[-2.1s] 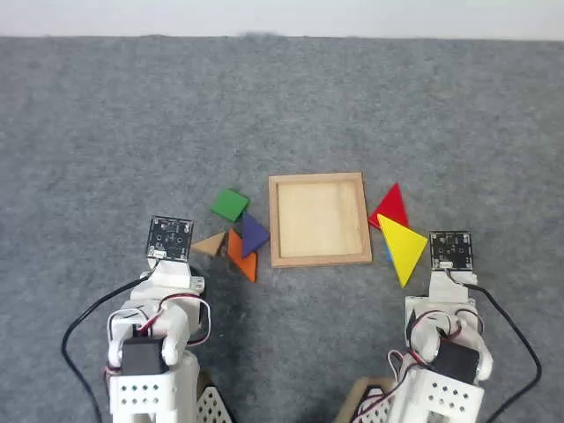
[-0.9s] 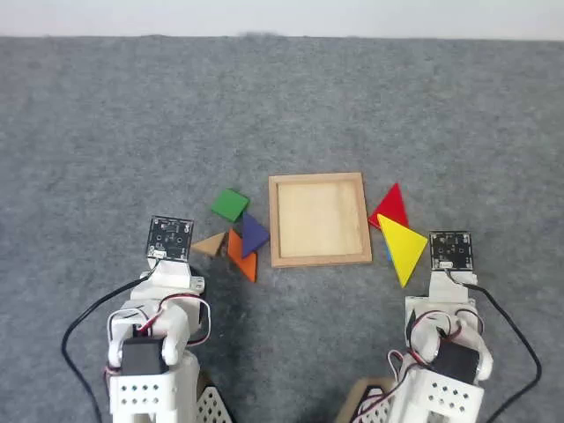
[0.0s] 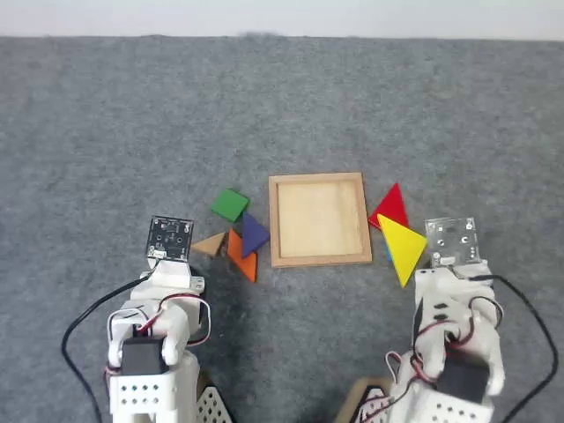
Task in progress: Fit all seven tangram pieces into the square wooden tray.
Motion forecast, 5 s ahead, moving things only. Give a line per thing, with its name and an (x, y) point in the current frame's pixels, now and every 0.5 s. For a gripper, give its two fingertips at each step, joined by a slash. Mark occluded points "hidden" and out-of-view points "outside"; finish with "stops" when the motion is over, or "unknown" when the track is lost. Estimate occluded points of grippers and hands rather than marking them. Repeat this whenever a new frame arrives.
yellow large triangle: (403, 247) (403, 247) (403, 247) (403, 247) (401, 249) (399, 250) (358, 232) (308, 210) (294, 219) (287, 219) (288, 218)
right gripper: (435, 266)/(444, 266) (413, 231)/(433, 224) (397, 230)/(422, 219) (392, 248)/(418, 236) (390, 253)/(415, 243) (388, 252)/(412, 243) (347, 234)/(371, 225) (296, 211)/(320, 203) (283, 220)/(308, 212) (276, 221)/(301, 211) (277, 221)/(301, 210)

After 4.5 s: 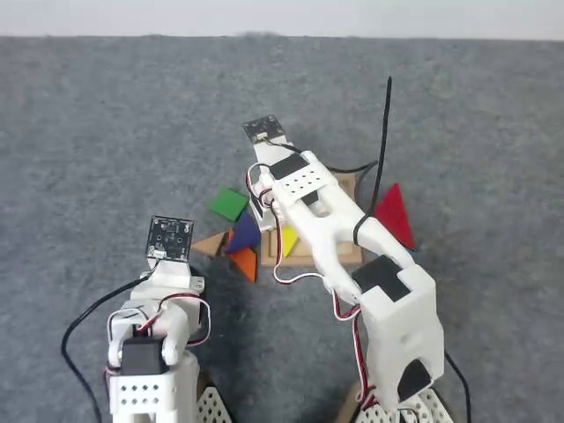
right gripper: (276, 221)/(301, 211) (277, 221)/(301, 210) (286, 217)/(308, 208) (302, 214)/(318, 208) (306, 218)/(318, 214) (303, 222)/(314, 218) (298, 224)/(309, 220) (296, 228)/(307, 222) (308, 238)/(319, 233) (323, 250)/(334, 245) (338, 263)/(349, 257)

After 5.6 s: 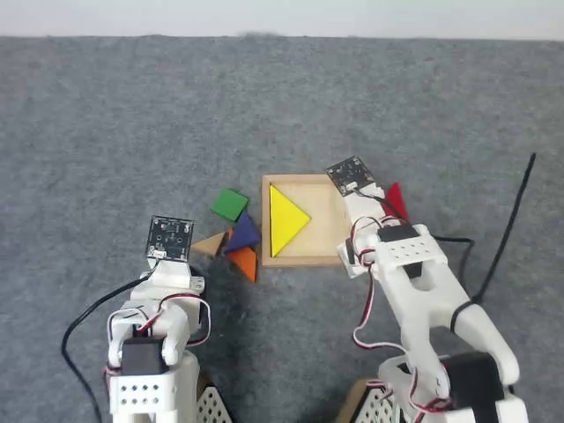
red large triangle: (393, 218) hidden hidden (393, 217) (394, 216) (394, 215) (394, 215) (394, 214) (395, 211) (335, 204) (320, 199)
right gripper: (360, 262)/(371, 256) (369, 219)/(389, 212) (373, 221)/(399, 213) (376, 219)/(405, 212) (377, 215)/(405, 210) (379, 210)/(405, 208) (379, 209)/(405, 207) (380, 208)/(406, 205) (382, 204)/(407, 202) (323, 210)/(344, 194) (313, 210)/(327, 188)

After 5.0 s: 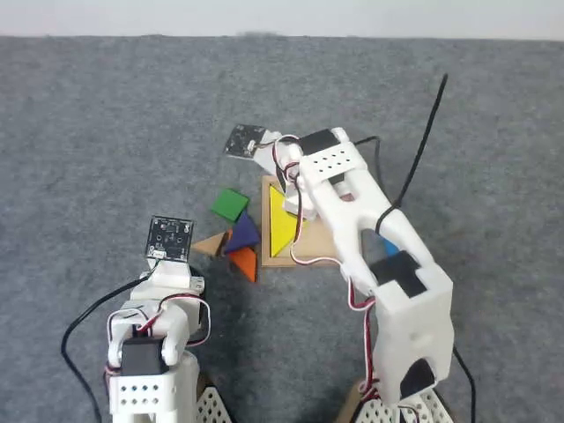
left gripper: (169, 275)/(178, 276) (169, 275)/(178, 276) (169, 275)/(178, 276) (169, 275)/(178, 276) (169, 275)/(178, 276) (169, 275)/(178, 276) (169, 275)/(178, 276) (169, 275)/(178, 276) (192, 278)/(201, 280) (157, 235)/(166, 240) (153, 218)/(168, 229)
right gripper: (313, 210)/(327, 188) (313, 211)/(326, 187) (325, 214)/(341, 193) (349, 222)/(365, 211) (357, 231)/(371, 223) (364, 241)/(377, 234) (372, 250)/(382, 246) (376, 272)/(387, 268) stops

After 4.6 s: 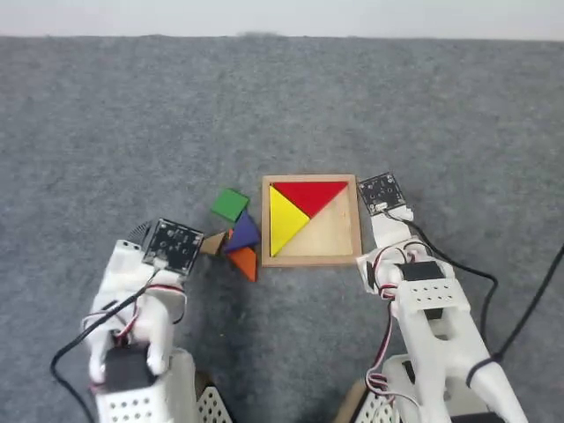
orange parallelogram: (242, 255) (242, 255) (238, 258) (233, 261) (229, 264) (230, 264) (232, 264) (231, 266) (229, 262) (223, 236) hidden
left gripper: (146, 224)/(156, 230) (155, 217)/(171, 229) (176, 226)/(195, 237) (197, 234)/(218, 245) (216, 241)/(239, 251) (225, 236)/(247, 248) (235, 232)/(256, 245) (220, 253)/(242, 266) (218, 254)/(239, 267) (219, 228)/(239, 241) (247, 222)/(267, 236)

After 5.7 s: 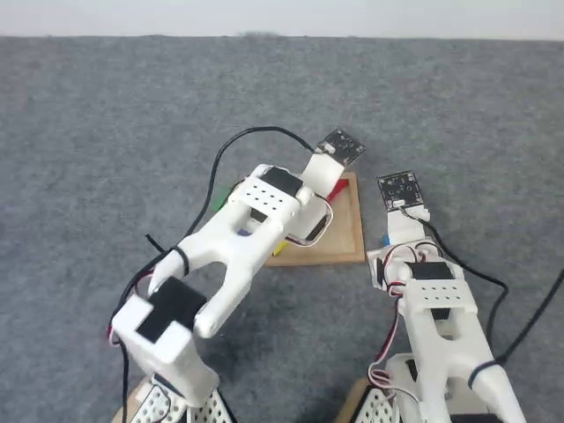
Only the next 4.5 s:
orange parallelogram: hidden (315, 241) (316, 240) (317, 240) (307, 241) (300, 242) stops
left gripper: (287, 214)/(306, 229) (307, 232)/(325, 248) (226, 226)/(250, 232) (177, 225)/(203, 223) (161, 224)/(186, 216) (163, 224)/(188, 215) (165, 224)/(191, 217) (172, 227)/(198, 227) (175, 230)/(201, 232) (166, 226)/(192, 222)
right gripper: (386, 274)/(397, 271) (385, 274)/(396, 271) (374, 268)/(385, 264) (345, 249)/(355, 244) (325, 244)/(334, 239) (317, 248)/(327, 242) (343, 259)/(353, 254) (379, 280)/(390, 276) (377, 288)/(388, 283) (376, 286)/(387, 281)

